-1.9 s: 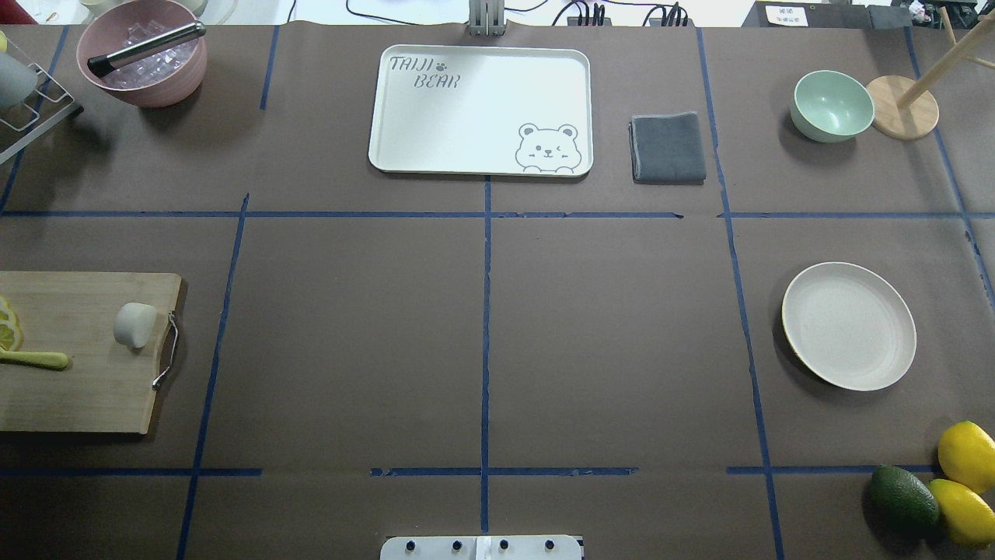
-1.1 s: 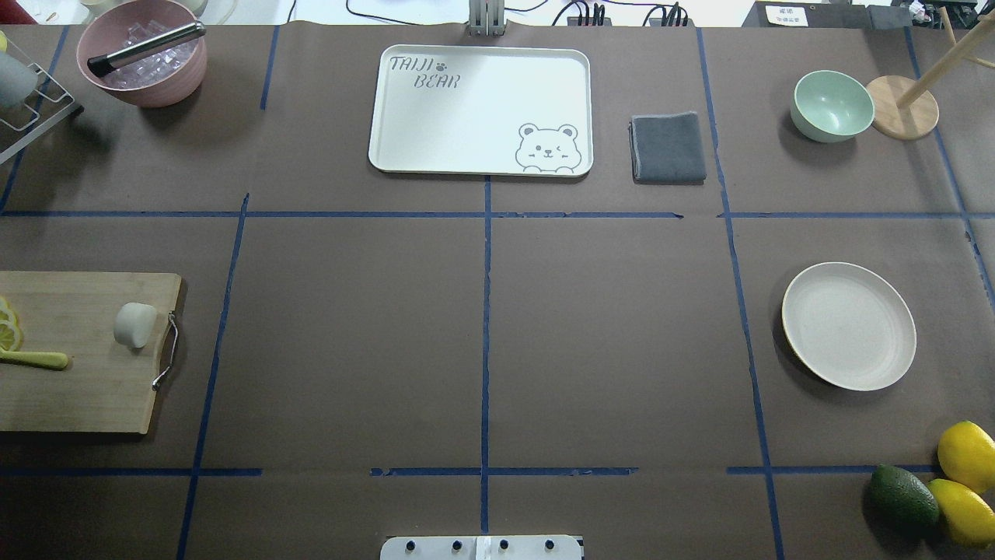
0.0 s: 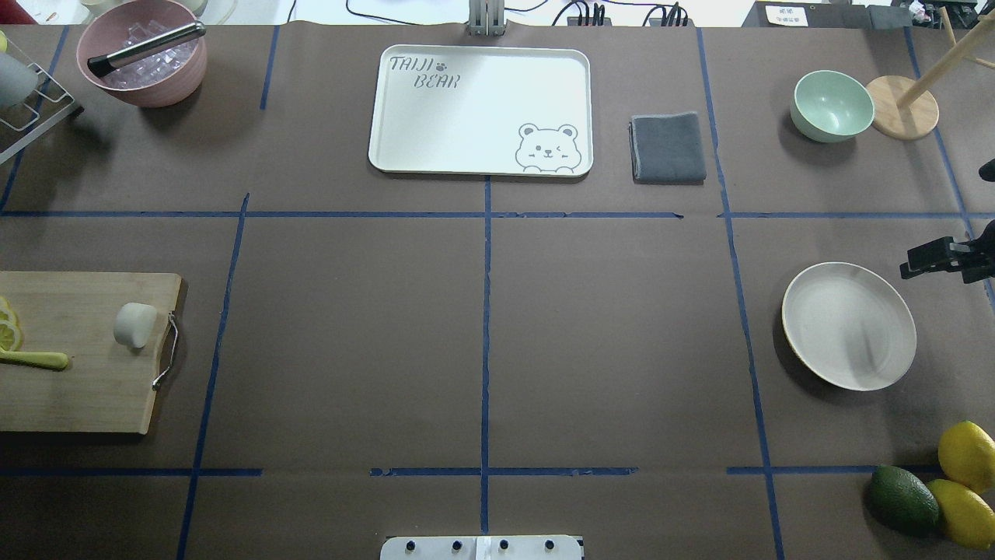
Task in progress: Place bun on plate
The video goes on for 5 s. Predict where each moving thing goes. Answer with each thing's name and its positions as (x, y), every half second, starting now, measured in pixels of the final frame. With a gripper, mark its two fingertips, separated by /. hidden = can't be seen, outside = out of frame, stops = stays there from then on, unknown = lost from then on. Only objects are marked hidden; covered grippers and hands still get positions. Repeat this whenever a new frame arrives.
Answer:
round white plate: (849, 325) (849, 325) (849, 325) (839, 317) (820, 302) (798, 286) (640, 279) (521, 285) (485, 309) stops
robot's right gripper: (907, 272)/(965, 276) (881, 300)/(937, 305) (880, 319)/(934, 322) (883, 324)/(925, 327) (895, 326)/(901, 327) (862, 292)/(864, 292) (720, 263)/(722, 264) (566, 306)/(568, 307) (545, 327)/(548, 328) (540, 320)/(561, 329) (553, 270)/(603, 291)

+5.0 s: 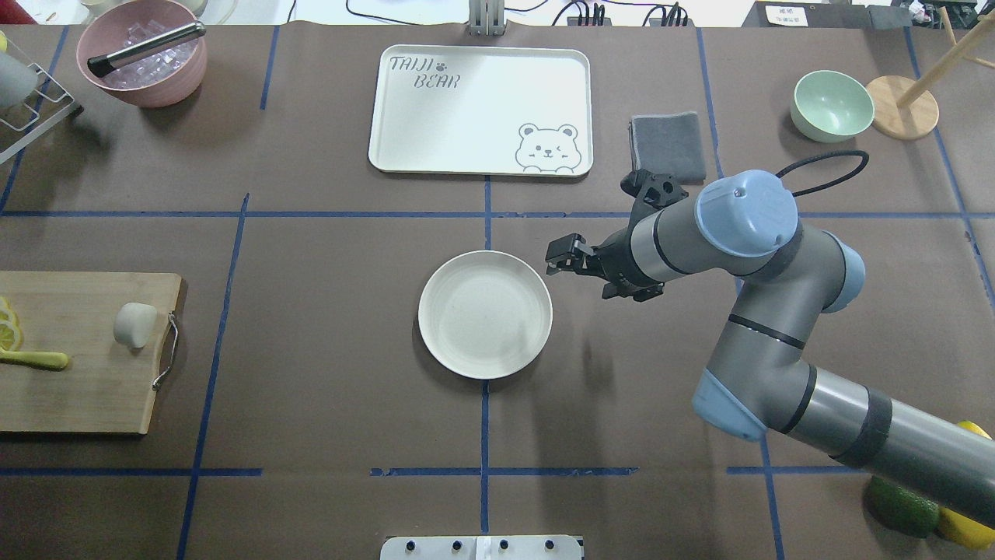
small white bun: (135, 324) (135, 324) (135, 324) (135, 324) (135, 324) (135, 324) (135, 324) (135, 324) (139, 325) (211, 319) (313, 310)
robot's left gripper: outside outside/(32, 243) (54, 298)/(117, 295) (88, 323)/(150, 321) (104, 320)/(163, 319) (108, 323)/(162, 322) (116, 324)/(156, 323) (126, 325)/(150, 324) (132, 324)/(149, 323) (162, 306)/(179, 305) (278, 277)/(296, 276)
robot's right gripper: (552, 271)/(602, 292) (602, 251)/(663, 260) (646, 231)/(709, 233) (663, 222)/(726, 226) (665, 223)/(729, 227) (670, 225)/(733, 229) (671, 226)/(735, 230) (671, 226)/(735, 230) (671, 225)/(734, 229) (684, 209)/(749, 215) (770, 186)/(835, 186)

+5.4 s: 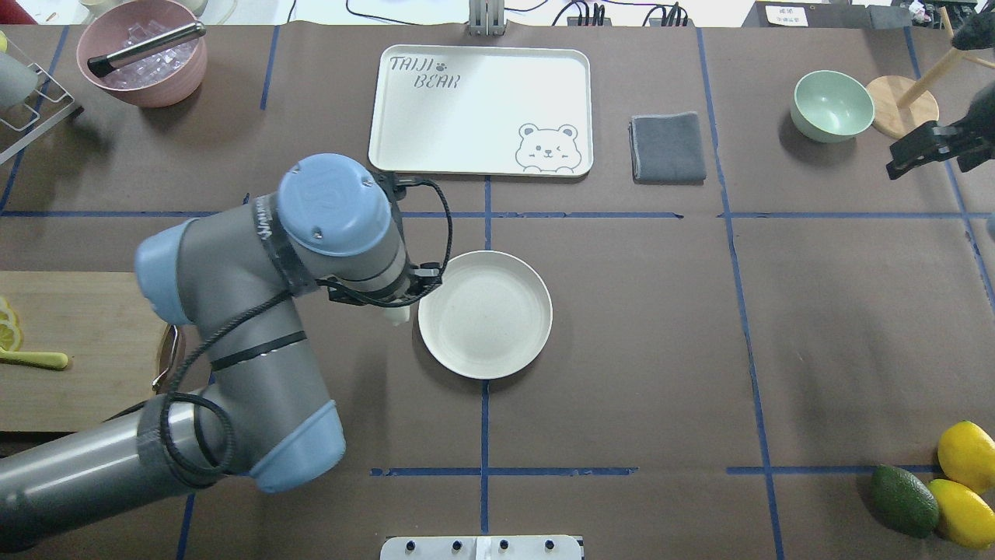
small white bun: (395, 303) hidden hidden hidden (482, 327) stops
robot's left gripper: (388, 300)/(406, 298) (464, 318)/(481, 315) (478, 321)/(494, 319) (470, 323)/(497, 319) (456, 317)/(514, 309) (408, 280)/(473, 278) (274, 228)/(344, 234) (66, 147)/(140, 165) outside outside outside
robot's right gripper: (893, 174)/(959, 167) outside outside outside outside outside outside outside outside outside outside

